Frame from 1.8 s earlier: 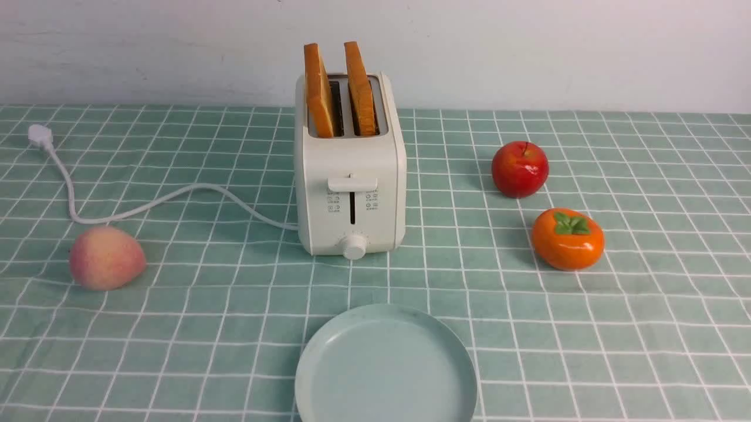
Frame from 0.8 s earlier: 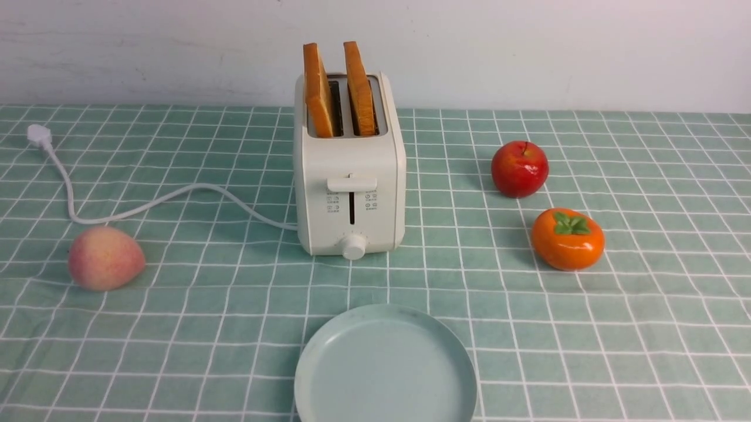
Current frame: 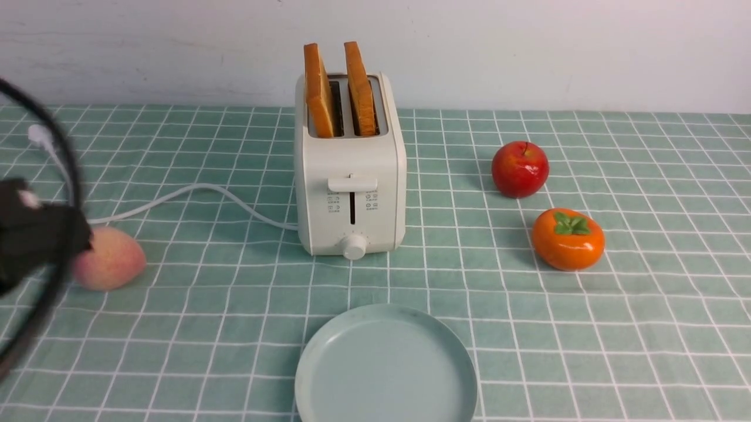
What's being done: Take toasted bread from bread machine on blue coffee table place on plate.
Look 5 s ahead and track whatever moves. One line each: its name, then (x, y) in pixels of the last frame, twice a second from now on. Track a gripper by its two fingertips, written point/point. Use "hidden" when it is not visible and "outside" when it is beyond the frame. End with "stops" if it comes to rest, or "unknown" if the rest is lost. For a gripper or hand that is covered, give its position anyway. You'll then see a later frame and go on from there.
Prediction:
toast slice: (319, 98) (319, 98) (319, 98) (318, 97) (313, 96) (322, 164) (384, 350) (386, 371) stops
robot's left gripper: (78, 225)/(78, 225) (201, 258)/(201, 258) (234, 128)/(234, 128) (291, 90)/(326, 80) (304, 57)/(313, 55) (303, 151)/(312, 149) (361, 330)/(368, 327) (305, 347)/(333, 343) (237, 269)/(237, 269) (123, 338)/(123, 338) (86, 405)/(86, 405)
robot's right gripper: outside outside outside outside outside (748, 344)/(750, 344) (726, 328)/(729, 329) (720, 305)/(724, 306) (642, 155)/(649, 156) (395, 64)/(431, 61) (335, 94)/(376, 89)

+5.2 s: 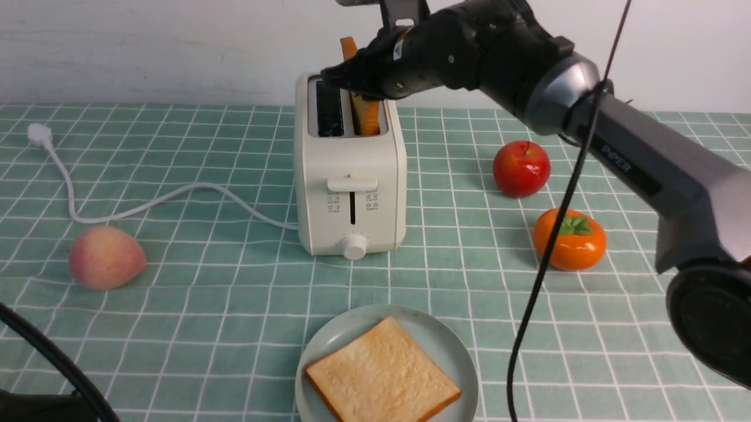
toast slice: (360, 93) (540, 7) (429, 282) (383, 351) (387, 370) stops
robot's left gripper: (84, 414)/(84, 414) (82, 389)/(82, 389) (86, 336)/(86, 336) (86, 340)/(86, 340) (86, 342)/(86, 342) (88, 346)/(88, 346) (86, 292)/(86, 292) (64, 329)/(64, 329) outside (72, 395)/(72, 395) outside
robot's right gripper: (357, 82)/(367, 80) outside (445, 220)/(453, 218) (381, 310)/(389, 311) (412, 314)/(443, 313) (663, 104)/(666, 103) outside outside outside stops

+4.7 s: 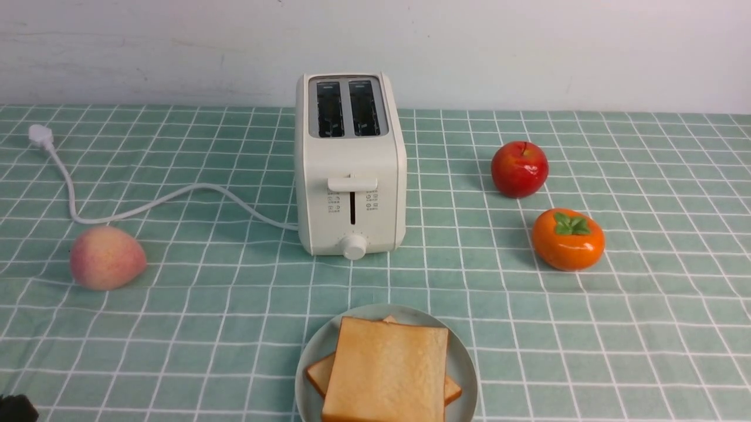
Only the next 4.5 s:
robot's left gripper: (24, 410)/(24, 410) outside stops

